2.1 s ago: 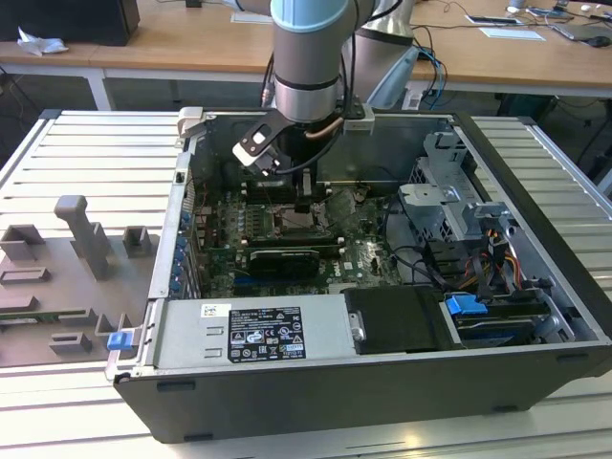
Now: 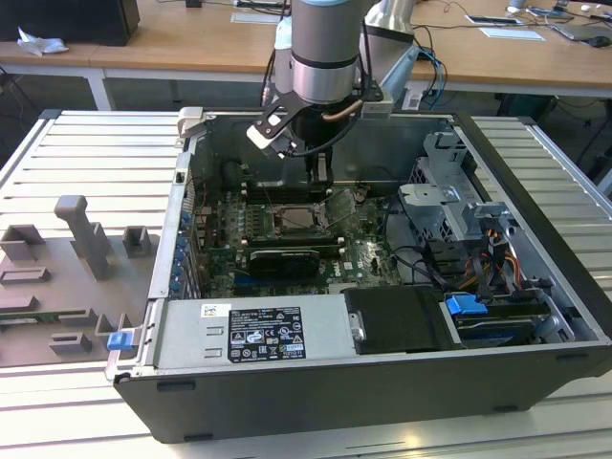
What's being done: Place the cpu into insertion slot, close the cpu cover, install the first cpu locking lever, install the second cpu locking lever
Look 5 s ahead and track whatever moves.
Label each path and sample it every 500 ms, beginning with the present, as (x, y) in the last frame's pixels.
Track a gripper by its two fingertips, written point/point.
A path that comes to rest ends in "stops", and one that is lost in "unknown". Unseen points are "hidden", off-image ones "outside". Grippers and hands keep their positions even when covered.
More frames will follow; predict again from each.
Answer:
gripper: (316, 201)/(316, 200) (317, 196)/(317, 195) (319, 195)/(319, 195) (329, 193)/(329, 193) (342, 193)/(342, 193) (346, 195)/(346, 195) (351, 196)/(351, 196) (356, 196)/(356, 195) (362, 196)/(362, 196) (365, 197)/(365, 197) (365, 200)/(365, 200)

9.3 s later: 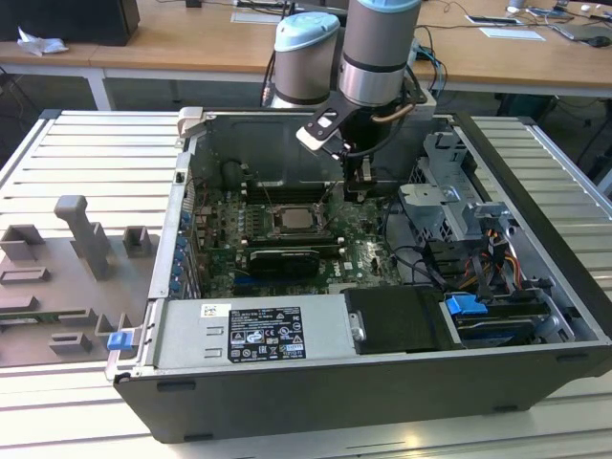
metal CPU cover: (328, 204) (326, 204) (322, 205) (316, 209) (309, 212) (302, 216) stops
gripper: (350, 200)/(350, 200) (348, 200)/(348, 200) (346, 201)/(346, 200) (336, 201)/(336, 201) (326, 203)/(326, 203) (316, 207)/(316, 206) (308, 210)/(308, 209) (304, 210)/(304, 210) stops

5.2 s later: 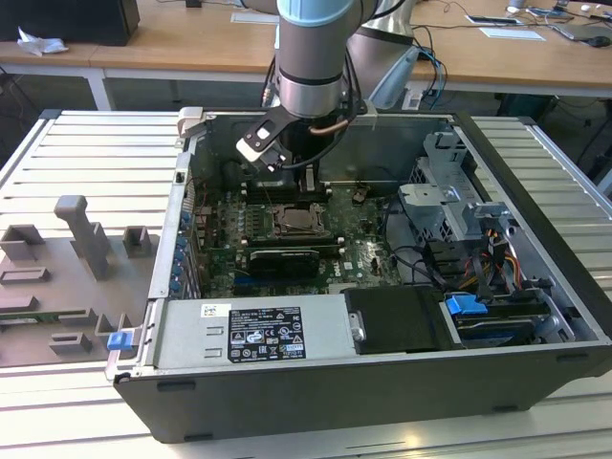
gripper: (303, 209)/(303, 208) (303, 205)/(303, 205) (304, 200)/(304, 200) (304, 194)/(304, 194) (305, 189)/(305, 189) stops

